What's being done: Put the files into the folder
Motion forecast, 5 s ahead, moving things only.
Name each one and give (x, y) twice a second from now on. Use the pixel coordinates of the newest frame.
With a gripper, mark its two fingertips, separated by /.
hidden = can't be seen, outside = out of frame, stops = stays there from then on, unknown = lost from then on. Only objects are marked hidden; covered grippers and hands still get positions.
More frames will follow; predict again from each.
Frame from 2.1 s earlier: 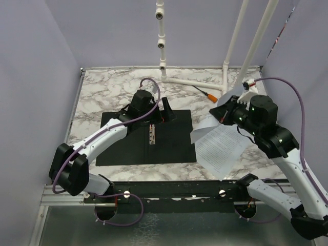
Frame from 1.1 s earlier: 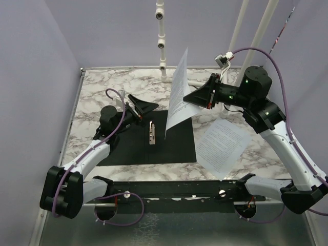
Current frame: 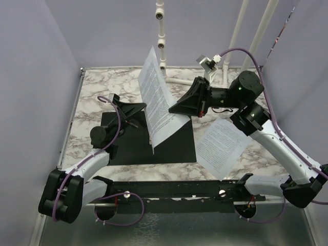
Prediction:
printed paper sheet: (159, 103) (158, 107) (159, 108) (163, 112) (165, 119) (166, 124) (166, 126) (174, 122) (180, 119) (179, 120) (178, 120)
robot's left gripper: (155, 110)/(145, 103) (153, 111)/(144, 105) (151, 110)/(148, 108) (151, 110)/(151, 110) (155, 115)/(155, 115) (157, 123)/(157, 123) (158, 124)/(158, 124) (160, 121)/(159, 121) (143, 113)/(155, 111) (121, 119)/(138, 116) (121, 126)/(137, 121)
robot's right gripper: (169, 110)/(169, 110) (180, 116)/(180, 116) (180, 120)/(180, 120) (183, 122)/(184, 120) (179, 126)/(183, 120) (178, 129)/(180, 123) (178, 128)/(178, 128) (180, 126)/(180, 126) (186, 121)/(186, 121) (180, 121)/(180, 121) (177, 120)/(177, 120)

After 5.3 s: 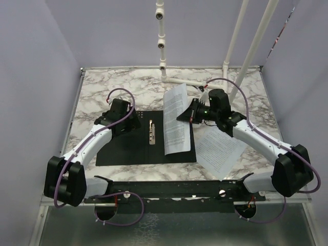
printed paper sheet: (177, 120) (173, 126) (172, 129) (170, 131) (171, 133) (173, 132) (173, 133) stops
robot's right gripper: (177, 119)/(177, 119) (176, 121)/(176, 121) (175, 125)/(175, 125) (175, 127)/(175, 127) (178, 131)/(178, 131) (180, 129)/(180, 129) (181, 130)/(181, 130) (180, 132)/(180, 132) (180, 133)/(180, 133) stops

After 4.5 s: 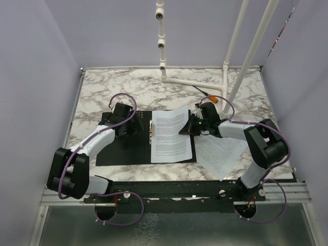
robot's left gripper: (126, 135)/(141, 128) (126, 135)/(141, 128) (126, 135)/(141, 128) (126, 134)/(141, 127) (126, 129)/(141, 122) (150, 117)/(166, 114) (184, 123)/(201, 125) (199, 128)/(214, 131) stops
robot's right gripper: (179, 133)/(180, 133) (178, 132)/(182, 133) (180, 129)/(188, 132) (187, 125)/(197, 128) (197, 123)/(209, 126) (210, 134)/(224, 139) (224, 140)/(238, 152) (227, 146)/(240, 160) (223, 147)/(235, 161) (223, 147)/(235, 161) (224, 149)/(235, 164)

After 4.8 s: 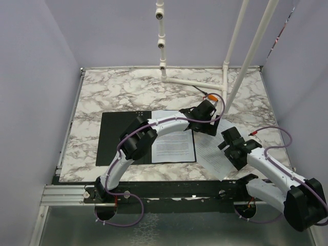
robot's left gripper: (200, 129)/(215, 133) (201, 130)/(216, 134) (202, 131)/(217, 135) (206, 133)/(219, 136) (209, 135)/(219, 137) (209, 135)/(221, 138) (204, 133)/(218, 136) (199, 130)/(213, 132) (199, 130)/(213, 133) (202, 130)/(216, 133) (209, 133)/(213, 134)
robot's right gripper: (223, 149)/(235, 163) (224, 149)/(235, 164) (222, 146)/(233, 160) (221, 144)/(230, 158) (224, 149)/(229, 158) (226, 148)/(233, 160) (232, 150)/(242, 166) (231, 153)/(240, 169) (227, 149)/(237, 165) (224, 145)/(233, 160) (223, 144)/(232, 159)

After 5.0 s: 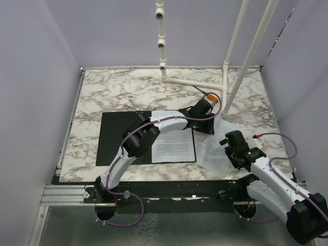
printed paper sheet: (219, 147) (218, 149) (216, 156) (224, 153) (230, 141) (219, 127) (203, 118) (194, 115) (193, 113) (193, 114) (194, 117)
robot's left gripper: (209, 133)/(213, 134) (211, 136)/(211, 136) (215, 144)/(215, 144) (225, 139)/(225, 139) (228, 126)/(228, 126) (213, 112)/(213, 112) (191, 101)/(191, 101) (185, 104)/(185, 104) (182, 101)/(182, 101) (180, 102)/(180, 102) (180, 105)/(180, 105)
robot's right gripper: (223, 144)/(232, 159) (224, 145)/(233, 160) (232, 137)/(241, 153) (242, 127)/(252, 141) (243, 121)/(256, 133) (223, 118)/(238, 123) (205, 115)/(219, 116) (194, 118)/(202, 115) (196, 117)/(202, 113) (196, 121)/(200, 117) (198, 122)/(199, 118)

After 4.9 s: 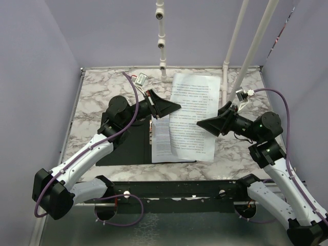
printed paper sheet: (194, 117) (194, 117) (196, 117) (201, 120) (201, 124) (199, 124) (193, 123) (192, 124) (193, 124) (192, 120) (190, 115)
robot's left gripper: (180, 105)/(180, 105) (180, 104)/(180, 104) (179, 106)/(181, 106) (176, 108)/(180, 110) (174, 110)/(178, 114) (176, 114)/(175, 119) (174, 116)/(170, 122) (174, 119)/(174, 119) (176, 117)/(176, 117) (176, 115)/(176, 115) (158, 107)/(169, 107)
robot's right gripper: (198, 122)/(199, 117) (197, 120)/(198, 119) (198, 120)/(198, 120) (203, 123)/(203, 123) (205, 129)/(205, 129) (206, 129)/(206, 129) (203, 127)/(203, 127) (203, 127)/(203, 127) (202, 126)/(202, 126) (200, 124)/(200, 124) (200, 118)/(200, 118)

